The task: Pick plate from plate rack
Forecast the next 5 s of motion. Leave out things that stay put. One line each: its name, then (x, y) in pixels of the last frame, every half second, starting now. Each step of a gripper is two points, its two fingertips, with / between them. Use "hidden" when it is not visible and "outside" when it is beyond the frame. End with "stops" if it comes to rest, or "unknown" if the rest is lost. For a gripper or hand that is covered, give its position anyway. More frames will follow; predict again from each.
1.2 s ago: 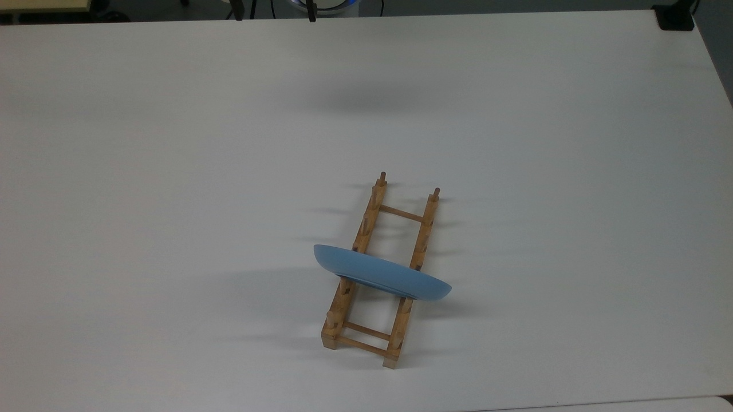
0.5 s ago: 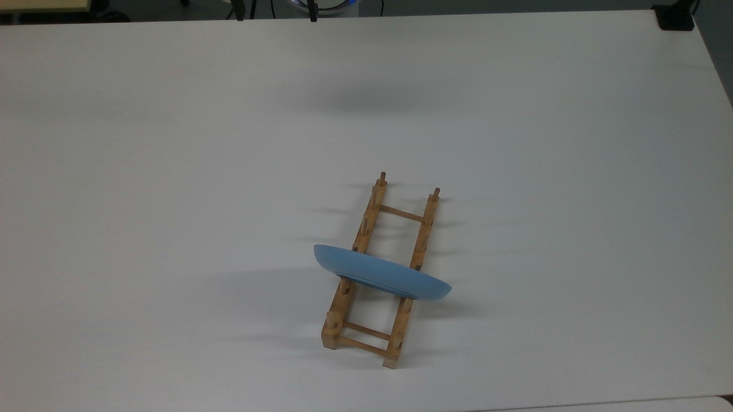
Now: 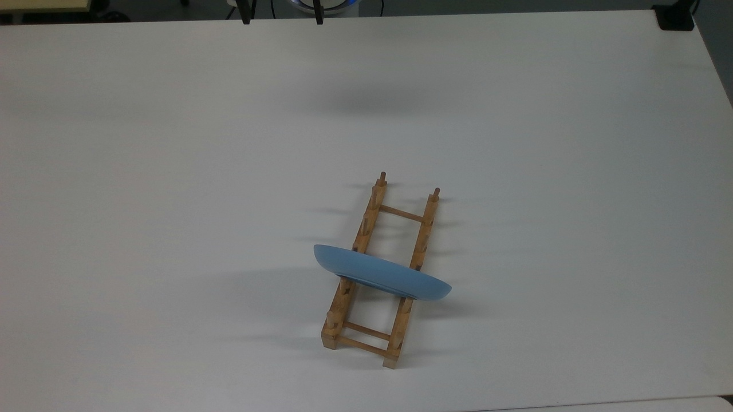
blue plate: (381, 272) (381, 272) (381, 272) (381, 272) (381, 272) (386, 279) (401, 304) (411, 301) (413, 263) (376, 173) (318, 96)
wooden plate rack: (380, 272) (380, 272) (380, 272) (380, 272) (380, 272) (383, 277) (392, 292) (395, 291) stops
gripper: (251, 21)/(318, 21) (250, 27)/(317, 17) (227, 54)/(295, 39) (283, 153)/(357, 151) (317, 238)/(381, 244) (318, 264)/(365, 268) (339, 271)/(343, 272) (342, 268)/(347, 269) (345, 237)/(350, 238) (319, 138)/(323, 138) (243, 69)/(247, 68)

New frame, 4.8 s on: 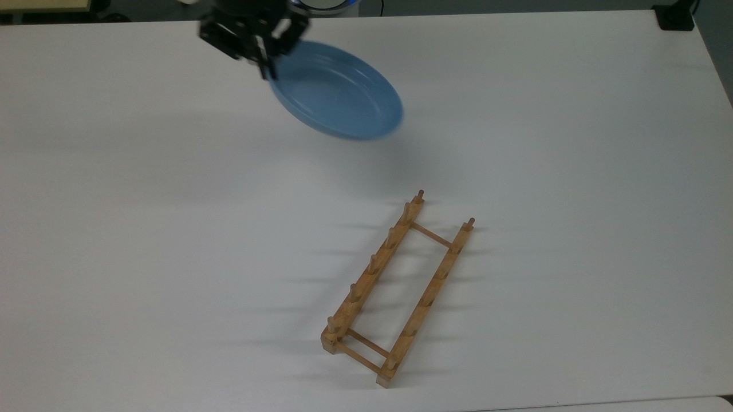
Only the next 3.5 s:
blue plate: (336, 90) (282, 107) (287, 136) (288, 145) stops
gripper: (265, 75)/(269, 74) (221, 95)/(224, 94) (236, 136)/(239, 136) (229, 141)/(251, 136) (191, 128)/(243, 125) (205, 39)/(264, 50) outside/(312, 9) (240, 3)/(306, 6)

